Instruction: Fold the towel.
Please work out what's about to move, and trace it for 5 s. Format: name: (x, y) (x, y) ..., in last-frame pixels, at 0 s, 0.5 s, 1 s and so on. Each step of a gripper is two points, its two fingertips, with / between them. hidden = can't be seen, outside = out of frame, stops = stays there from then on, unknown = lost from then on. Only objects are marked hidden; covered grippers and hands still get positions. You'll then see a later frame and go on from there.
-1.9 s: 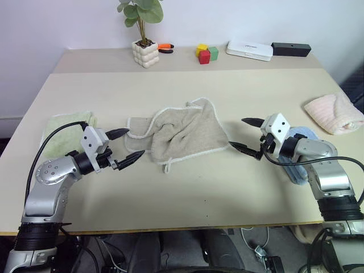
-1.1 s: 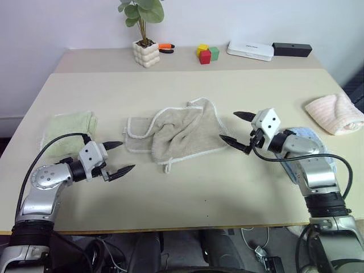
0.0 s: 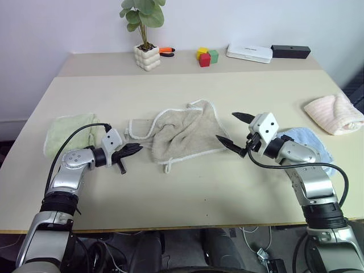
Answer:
beige towel: (181, 132) (179, 132) (181, 134) (182, 136) (175, 87) (175, 79) (190, 110) (189, 124) (188, 138) (186, 140) (185, 138)
left gripper: (140, 144)/(143, 147) (134, 141)/(136, 143) (128, 141)/(131, 143) (123, 141)/(126, 143) (104, 71)/(107, 72) (104, 62)/(107, 65) (115, 106)/(118, 109) (115, 118)/(118, 121) (114, 130)/(117, 133) (119, 128)/(122, 131) (126, 122)/(130, 125)
right gripper: (231, 113)/(216, 135) (233, 134)/(225, 159) (235, 138)/(230, 154) (237, 142)/(235, 149) (247, 61)/(245, 63) (250, 63)/(248, 66) (252, 122)/(250, 125) (257, 131)/(255, 135) (261, 141)/(259, 145) (256, 133)/(254, 137) (251, 125)/(249, 128)

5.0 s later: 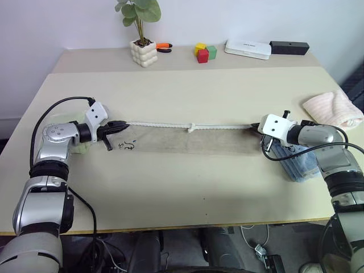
beige towel: (185, 138) (185, 138) (185, 138) (185, 138) (185, 138) (185, 138) (185, 138) (188, 136) (177, 136) (166, 136) (165, 138)
left gripper: (126, 122)/(130, 125) (115, 100)/(125, 106) (143, 111)/(149, 114) (153, 120)/(158, 124) (142, 110)/(154, 121) (139, 110)/(152, 129) (142, 115)/(153, 136) (140, 116)/(152, 138) (138, 118)/(150, 139) stops
right gripper: (251, 125)/(249, 128) (249, 99)/(240, 110) (230, 110)/(223, 117) (228, 132)/(225, 132) (241, 146)/(237, 140) (249, 154)/(246, 146) (249, 147)/(247, 141) (257, 133)/(255, 130) (225, 135)/(223, 134) (187, 139)/(185, 140) (175, 126)/(163, 140)

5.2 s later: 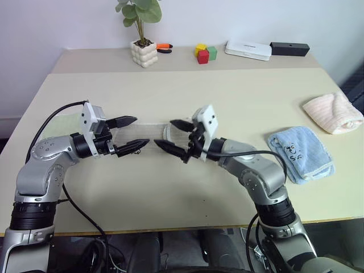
beige towel: (165, 138) (165, 138) (165, 138) (165, 138) (167, 138) (177, 137) (190, 136) (201, 136) stops
left gripper: (138, 118)/(150, 139) (145, 133)/(159, 148) (136, 155)/(143, 154) (126, 151)/(130, 144) (127, 143)/(130, 138) (151, 141)/(155, 140) (188, 142)/(195, 145) (217, 142)/(231, 153) (207, 128)/(217, 135) (198, 115)/(203, 117) (192, 117)/(195, 118)
right gripper: (169, 121)/(154, 140) (189, 126)/(186, 127) (194, 126)/(181, 136) (226, 103)/(209, 121) (236, 100)/(217, 118) (250, 101)/(228, 118) (269, 102)/(245, 118) (284, 103)/(258, 118) (261, 107)/(245, 117) (238, 112)/(232, 115) (223, 121)/(220, 122)

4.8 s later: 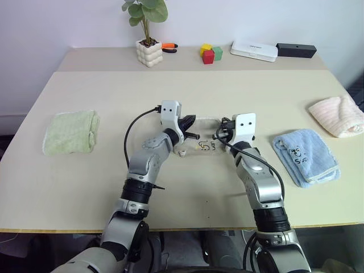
beige towel: (201, 136) (200, 138) (197, 138) (195, 137) (195, 137) (195, 137) (195, 134) (293, 103) (301, 127) (307, 143) (312, 150)
left gripper: (193, 115)/(196, 116) (191, 120)/(194, 120) (182, 120)/(196, 123) (168, 119)/(187, 127) (152, 117)/(165, 135) (147, 119)/(160, 140) (154, 115)/(168, 135) (187, 109)/(197, 129) (196, 110)/(206, 131) (201, 110)/(210, 132) (201, 111)/(211, 132)
right gripper: (226, 118)/(223, 119) (218, 125)/(215, 126) (226, 122)/(209, 128) (232, 120)/(212, 124) (222, 128)/(207, 125) (207, 143)/(201, 135) (208, 137)/(206, 134) (307, 106)/(304, 102) (314, 133)/(312, 130) (320, 151)/(318, 147) (322, 167)/(321, 161)

